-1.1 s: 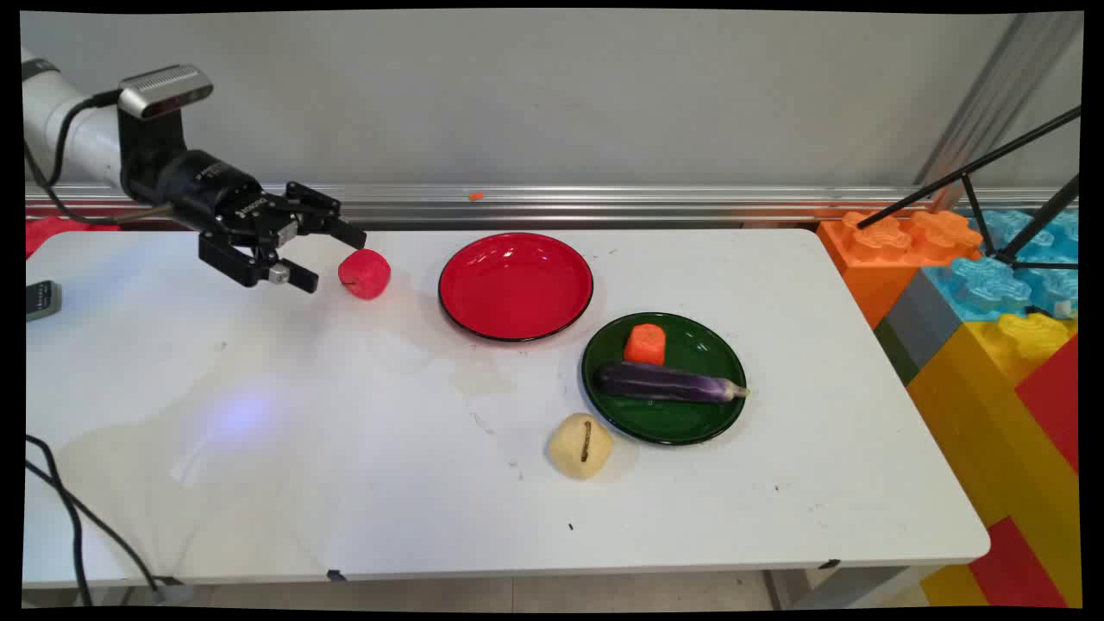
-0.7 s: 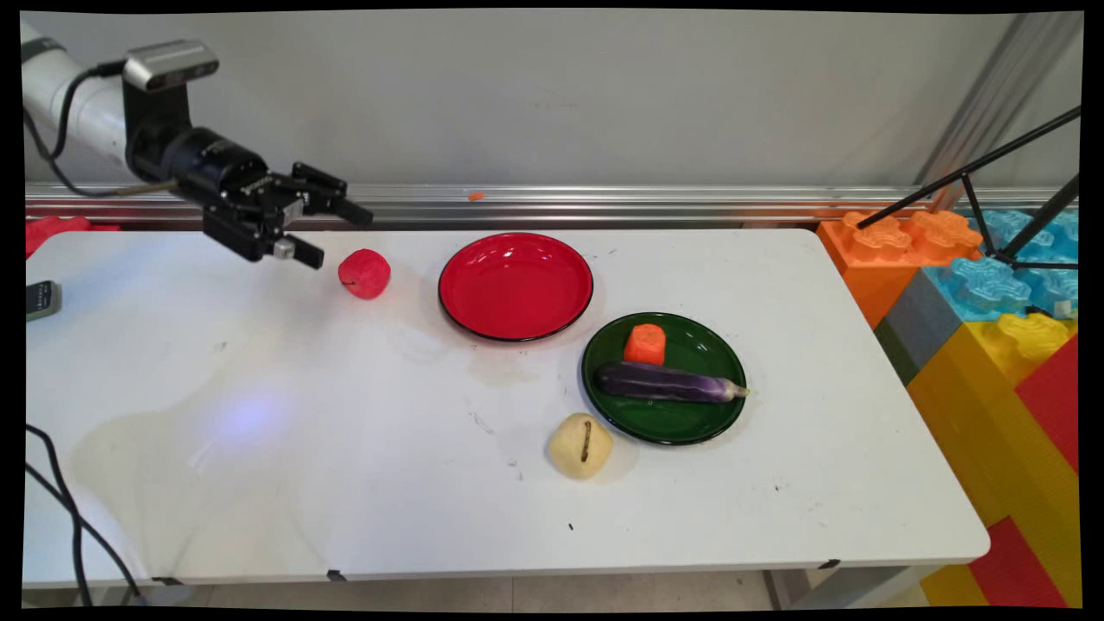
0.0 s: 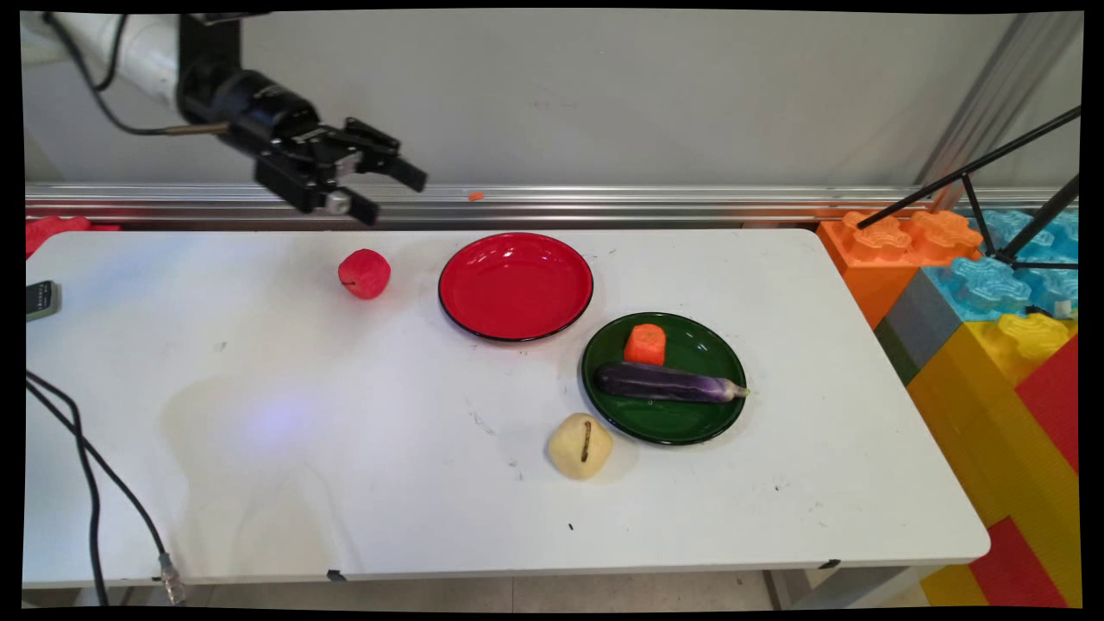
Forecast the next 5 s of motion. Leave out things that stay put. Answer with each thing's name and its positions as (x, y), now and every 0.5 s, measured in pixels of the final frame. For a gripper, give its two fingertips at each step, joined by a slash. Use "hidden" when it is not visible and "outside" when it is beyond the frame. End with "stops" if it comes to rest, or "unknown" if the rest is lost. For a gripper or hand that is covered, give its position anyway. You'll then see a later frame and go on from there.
robot gripper: (376, 214)/(423, 181) (463, 223)/(499, 191) (558, 253)/(577, 219) (598, 285)/(611, 249) (610, 308)/(622, 270) (614, 323)/(626, 285) (621, 336)/(633, 296) (628, 348)/(640, 307) (635, 354)/(647, 313) (642, 356)/(653, 316) (647, 353)/(655, 315)

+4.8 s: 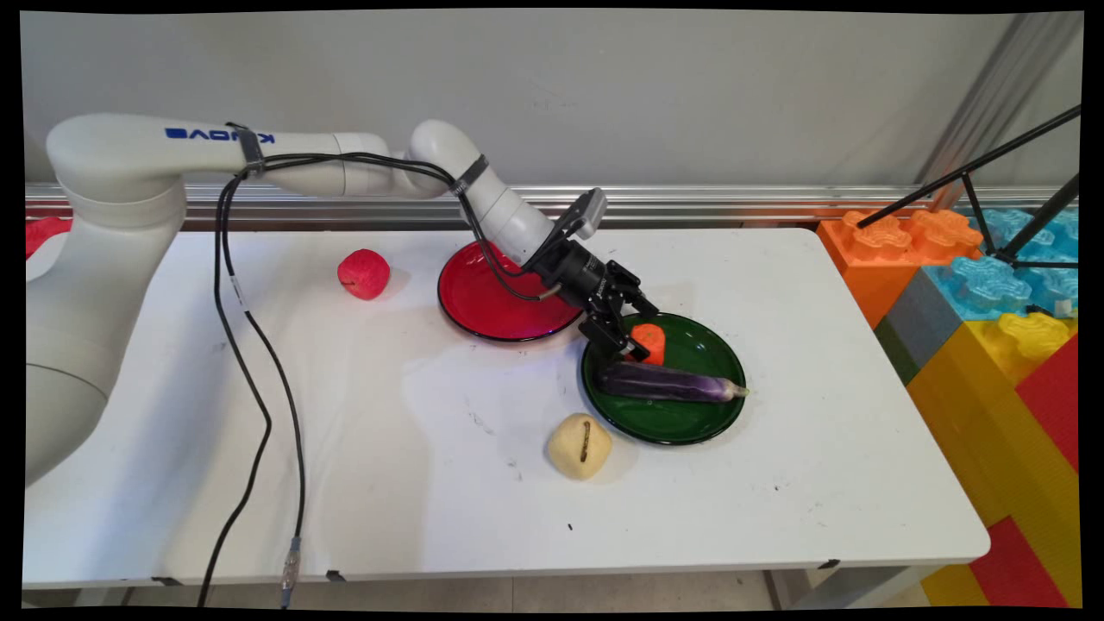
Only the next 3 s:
orange carrot piece: (645, 347) (643, 341) (641, 336) (631, 332) (586, 335) (540, 339) (512, 355)
robot gripper: (647, 355)/(656, 316) (647, 349)/(655, 314) (647, 343)/(654, 312) (637, 339)/(645, 311) (589, 342)/(599, 314) (541, 346)/(554, 317) (512, 362)/(527, 333)

